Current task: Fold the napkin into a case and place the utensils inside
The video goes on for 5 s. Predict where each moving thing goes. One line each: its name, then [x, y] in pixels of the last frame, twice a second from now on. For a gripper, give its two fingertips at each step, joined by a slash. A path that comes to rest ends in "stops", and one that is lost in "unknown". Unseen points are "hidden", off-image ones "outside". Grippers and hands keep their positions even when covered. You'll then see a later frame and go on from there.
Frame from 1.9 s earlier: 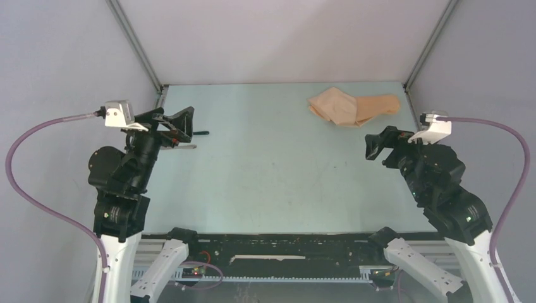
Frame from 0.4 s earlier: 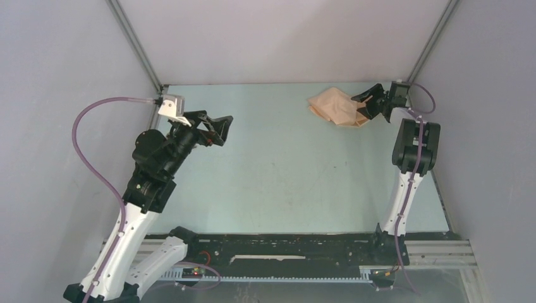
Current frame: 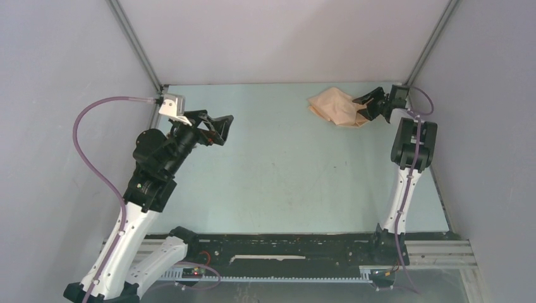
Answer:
peach cloth napkin: [351, 107] [349, 108] [327, 118] [316, 143] [310, 174] [306, 194] [302, 159] [302, 158] [302, 155] [296, 139] [293, 133]
robot's left gripper: [208, 110]/[232, 115] [207, 111]/[231, 116] [199, 112]/[223, 115] [207, 119]/[228, 119] [244, 155]/[263, 151] [250, 177]/[268, 176] [251, 151]/[251, 151] [193, 133]/[193, 133] [245, 83]/[247, 83] [226, 137]/[248, 136] [220, 155]/[234, 146]
robot's right gripper: [355, 101]/[359, 110] [348, 100]/[348, 100] [315, 84]/[315, 84] [333, 103]/[333, 103] [342, 123]/[342, 123] [342, 123]/[342, 123] [356, 119]/[356, 119] [405, 161]/[405, 161] [367, 84]/[376, 87] [349, 139]/[366, 146] [339, 168]/[353, 178]

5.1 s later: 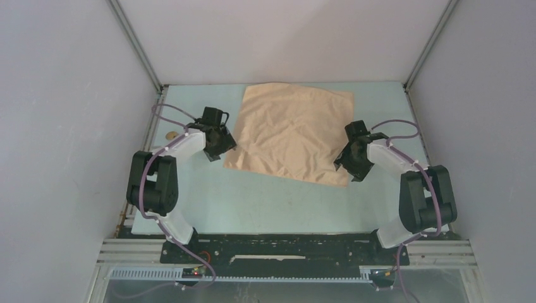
peach cloth napkin: [293, 133] [293, 133] [293, 133] [293, 133] [295, 137] [300, 145] [301, 146] [300, 148] [295, 155] stops
robot's left gripper: [220, 157]/[234, 149] [220, 167]/[232, 158] [219, 170]/[230, 161] [225, 164]/[225, 163] [231, 185]/[231, 185] [224, 187]/[237, 179] [226, 184]/[236, 179] [231, 185]/[231, 185] [229, 197]/[229, 197] [232, 197]/[232, 197] [224, 205]/[234, 200]
robot's right gripper: [339, 170]/[353, 180] [341, 179]/[352, 189] [342, 183]/[348, 190] [347, 182]/[347, 182] [355, 189]/[355, 189] [356, 203]/[356, 203] [357, 200]/[357, 200] [358, 201]/[358, 201] [359, 202]/[359, 202] [356, 196]/[356, 196] [355, 194]/[355, 194]

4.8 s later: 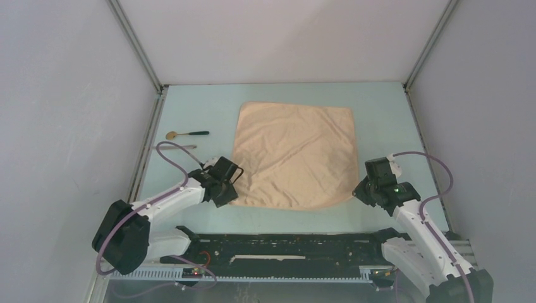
peach cloth napkin: [295, 157] [295, 157] [295, 157] [291, 155] [292, 157] [294, 179] [294, 182] [296, 167] [299, 154] [299, 156] [298, 163]
robot's left gripper: [227, 201]/[234, 198] [221, 205]/[232, 199] [231, 197]/[234, 195] [226, 197]/[226, 197] [223, 154]/[223, 154] [194, 125]/[194, 125] [237, 105]/[237, 105] [258, 104]/[258, 104] [262, 89]/[262, 89] [249, 118]/[249, 118] [245, 161]/[245, 161]
robot's right gripper: [355, 194]/[355, 194] [355, 193]/[355, 193] [355, 193]/[355, 193] [353, 191]/[353, 191] [359, 162]/[359, 162] [398, 154]/[398, 154] [369, 96]/[369, 96] [357, 104]/[357, 104] [363, 88]/[363, 88] [362, 122]/[362, 122] [352, 179]/[352, 179]

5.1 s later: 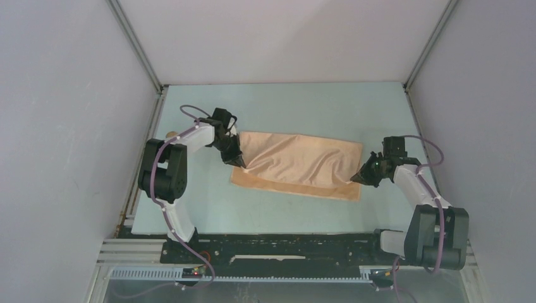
robot's left gripper: [245, 166]/[245, 166] [240, 172]/[240, 172] [240, 175]/[240, 175] [240, 177]/[240, 177] [240, 177]/[240, 177] [240, 177]/[240, 177] [230, 177]/[236, 176] [223, 178]/[238, 176] [232, 176]/[249, 171] [234, 174]/[250, 169] [222, 174]/[239, 170]
robot's right gripper: [352, 179]/[352, 179] [358, 184]/[358, 184] [357, 192]/[357, 192] [358, 193]/[358, 193] [357, 195]/[357, 195] [358, 194]/[358, 194] [358, 193]/[359, 194] [350, 186]/[360, 195] [350, 186]/[360, 194] [350, 184]/[360, 192] [345, 184]/[356, 192]

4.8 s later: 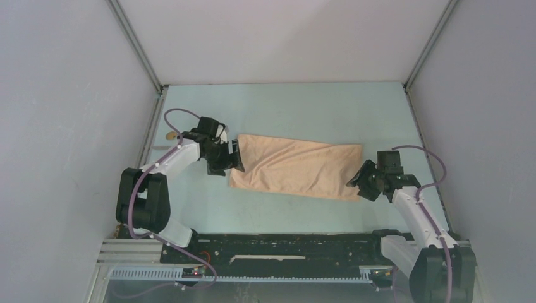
robot's left gripper: [226, 174]/[243, 170] [236, 178]/[247, 175] [236, 176]/[250, 172] [236, 175]/[252, 170] [237, 172]/[253, 166] [245, 147]/[260, 138] [247, 139]/[257, 127] [249, 134]/[259, 121] [245, 135]/[257, 123] [229, 143]/[246, 137] [223, 183]/[236, 177]
robot's right gripper: [348, 185]/[358, 193] [335, 183]/[347, 192] [344, 186]/[356, 196] [342, 185]/[355, 195] [344, 186]/[357, 196] [340, 150]/[353, 162] [341, 140]/[352, 153] [346, 136]/[357, 149] [343, 136]/[354, 149] [340, 145]/[358, 156] [354, 188]/[367, 202]

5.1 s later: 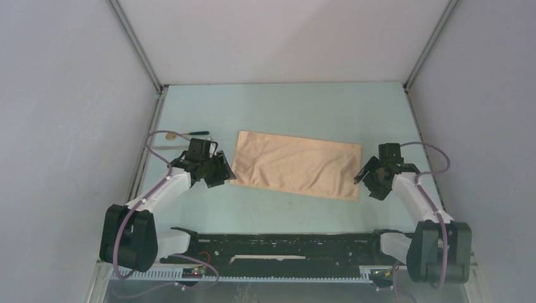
peach cloth napkin: [296, 166] [296, 166] [296, 166] [296, 167] [296, 168] [296, 168] [296, 168] [302, 168] [318, 168] [334, 168] [319, 168]
robot's left gripper: [224, 182]/[234, 177] [227, 183]/[234, 179] [233, 178]/[234, 178] [232, 188]/[232, 188] [229, 190]/[231, 189] [223, 191]/[232, 185] [219, 183]/[229, 178] [221, 186]/[231, 180] [222, 184]/[232, 179] [221, 174]/[232, 169] [222, 173]/[233, 168]
robot's right gripper: [356, 183]/[370, 194] [352, 172]/[365, 179] [354, 171]/[367, 178] [354, 172]/[365, 176] [350, 174]/[363, 177] [350, 174]/[361, 176] [352, 173]/[352, 173] [361, 173]/[361, 173] [378, 173]/[378, 173] [394, 173]/[394, 173] [347, 162]/[347, 162]

